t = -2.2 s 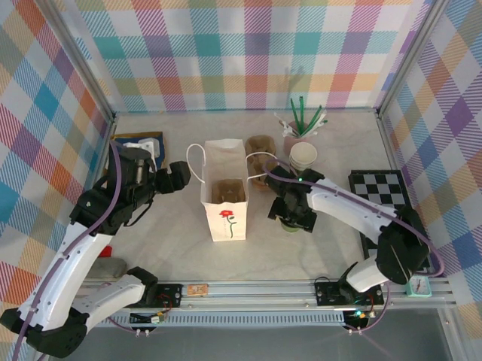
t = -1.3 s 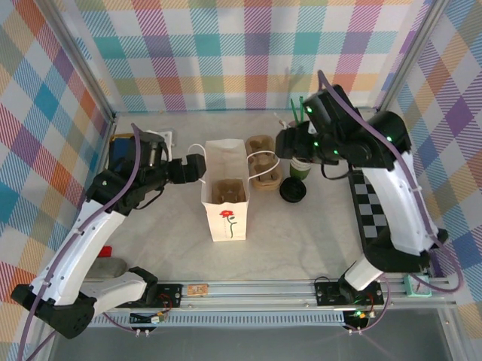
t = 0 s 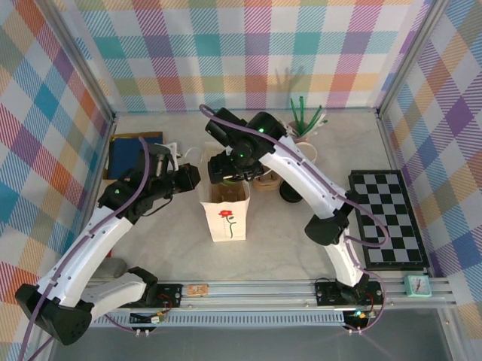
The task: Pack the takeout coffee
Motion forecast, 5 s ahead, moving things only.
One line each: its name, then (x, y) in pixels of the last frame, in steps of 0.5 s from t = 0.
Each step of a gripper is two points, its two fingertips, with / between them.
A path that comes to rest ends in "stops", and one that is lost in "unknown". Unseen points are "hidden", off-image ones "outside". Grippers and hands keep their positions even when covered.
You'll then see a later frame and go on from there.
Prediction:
white paper bag with rose: (224, 191) (223, 191) (221, 190) (222, 190) (222, 189) (224, 190) (225, 193) (225, 196) (226, 198) (227, 201) (233, 203)
brown pulp cup carrier: (229, 205) (227, 205) (225, 203) (224, 202) (224, 201) (225, 202) (225, 205) (224, 207) (225, 210) (226, 212) (232, 214)
robot's left gripper: (195, 173)/(198, 173) (197, 172)/(198, 172) (197, 172)/(197, 172) (197, 173)/(198, 173) (200, 173)/(201, 173) (197, 175)/(198, 175) (201, 176)/(202, 176) (203, 175)/(203, 175) (205, 177)/(206, 177) (205, 180)/(205, 179) (212, 182)/(212, 182)
robot's right gripper: (219, 178)/(245, 173) (212, 175)/(239, 171) (211, 182)/(238, 178) (214, 182)/(240, 178) (210, 179)/(237, 175) (209, 181)/(236, 177) (216, 190)/(242, 185) (216, 202)/(241, 195) (215, 206)/(239, 200) (217, 210)/(241, 203) (227, 215)/(252, 208)

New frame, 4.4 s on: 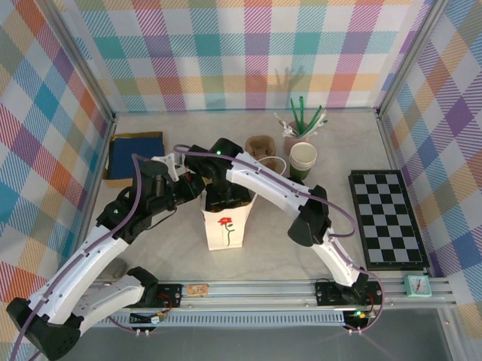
white paper bag with rose: (226, 201) (231, 203) (237, 205) (240, 206) (240, 206) (240, 206) (239, 206) (238, 206) (237, 207) stops
brown pulp cup carrier: (225, 212) (231, 214) (237, 216) stops
robot's left gripper: (204, 180)/(205, 180) (212, 183)/(212, 183) (211, 182)/(212, 182) (211, 182)/(212, 182) (211, 182)/(211, 182) (211, 182)/(211, 182) (210, 182)/(211, 182) (211, 183)/(211, 182) (211, 183)/(211, 183) (210, 186)/(210, 186) (209, 188)/(210, 188)
robot's right gripper: (216, 209)/(240, 203) (225, 214)/(250, 207) (230, 219)/(255, 212) (230, 222)/(255, 215) (229, 223)/(254, 217) (228, 224)/(253, 218) (227, 224)/(252, 218) (227, 225)/(252, 219) (227, 226)/(252, 220) (227, 228)/(251, 223) (226, 229)/(250, 225)

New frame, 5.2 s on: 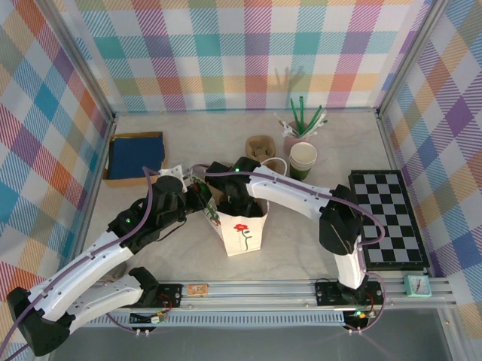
white paper bag with rose: (234, 208) (235, 208) (236, 208) (241, 206) (243, 205) (244, 206) (246, 207) (247, 207) stops
brown pulp cup carrier: (239, 217) (239, 217) (240, 217) (244, 217) (248, 217) (249, 217) (250, 218) stops
robot's left gripper: (209, 188)/(210, 188) (207, 185)/(207, 185) (206, 185)/(207, 185) (205, 184)/(205, 184) (205, 184)/(205, 184) (207, 179)/(211, 178) (210, 179)/(216, 177) (209, 179)/(215, 177) (203, 178)/(215, 175) (199, 177)/(212, 173) (197, 177)/(211, 173)
robot's right gripper: (226, 229)/(251, 225) (231, 232)/(255, 228) (232, 233)/(256, 228) (236, 233)/(259, 229) (237, 233)/(261, 229) (240, 237)/(264, 232) (240, 237)/(264, 233) (239, 237)/(263, 233) (240, 238)/(264, 234) stops

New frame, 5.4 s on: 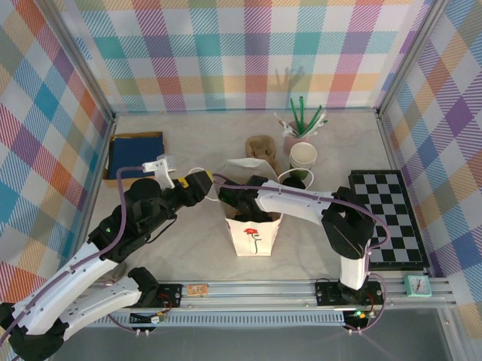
robot's left gripper: (196, 176)/(210, 173) (196, 177)/(210, 173) (193, 176)/(208, 173) (191, 176)/(206, 173) (190, 176)/(205, 173) (189, 176)/(204, 172) (188, 177)/(203, 173) (187, 178)/(203, 174) (189, 180)/(206, 177) (200, 180)/(202, 180) (201, 181)/(202, 181)
robot's right gripper: (242, 239)/(265, 236) (242, 240)/(265, 237) (242, 241)/(265, 238) (242, 241)/(265, 239) (242, 241)/(265, 239) (242, 242)/(265, 239) (242, 241)/(265, 239) (242, 241)/(264, 239) (239, 237)/(267, 233) (240, 235)/(268, 231) (244, 231)/(272, 227)

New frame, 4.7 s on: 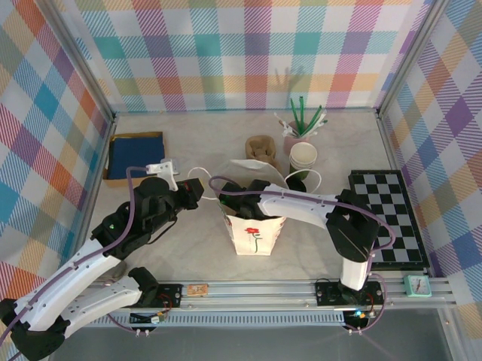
white paper bag with rose: (253, 207) (253, 209) (255, 210) (256, 211) (258, 212) (260, 214) (266, 214) (274, 216) (280, 216) (288, 217) (298, 217)
green coffee cup with black lid: hidden hidden hidden hidden hidden hidden (272, 232) (277, 235) (283, 236) (289, 238) (293, 239)
brown pulp cup carrier: hidden hidden hidden hidden hidden hidden (273, 224) (279, 225) (285, 226) (291, 227) (295, 227)
robot's left gripper: (200, 181)/(202, 181) (201, 181)/(202, 181) (201, 181)/(202, 181) (202, 182)/(203, 181) (202, 183)/(204, 183) (203, 183)/(205, 183) (203, 180)/(206, 180) (204, 177)/(206, 177) (204, 172)/(207, 172) (205, 172)/(210, 171) (207, 171)/(214, 170)
robot's right gripper: (241, 234)/(269, 230) (244, 230)/(273, 226) (245, 228)/(273, 224) (245, 225)/(274, 221) (244, 222)/(274, 219) (246, 219)/(276, 216) (245, 211)/(276, 209) (244, 204)/(276, 202) (245, 199)/(277, 196) (247, 192)/(280, 189) (251, 189)/(284, 185)

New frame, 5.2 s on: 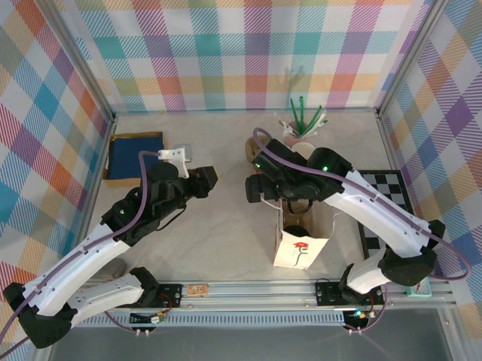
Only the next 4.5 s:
white paper bag with rose: (302, 217) (303, 217) (303, 217) (303, 216) (298, 214) (277, 206) (263, 202) (254, 201) (247, 201) (240, 201)
green coffee cup with black lid: (295, 239) (295, 239) (295, 239) (295, 239) (290, 237) (268, 229) (255, 225) (249, 224) (244, 225) (240, 225)
brown pulp cup carrier: (296, 227) (296, 227) (296, 227) (296, 227) (290, 225) (267, 218) (253, 216) (246, 215) (242, 215) (237, 215)
robot's left gripper: (209, 170)/(216, 169) (219, 168)/(231, 168) (240, 161)/(255, 163) (266, 177)/(275, 180) (266, 174)/(267, 175) (245, 163)/(246, 163) (229, 160)/(230, 160) (218, 161)/(222, 161) (207, 161)/(227, 163) (187, 159)/(216, 163)
robot's right gripper: (255, 190)/(288, 186) (268, 192)/(302, 186) (285, 185)/(317, 179) (301, 179)/(335, 177) (307, 178)/(341, 177) (306, 179)/(340, 178) (300, 179)/(334, 178) (291, 181)/(325, 179) (287, 182)/(321, 180) (280, 173)/(313, 172)

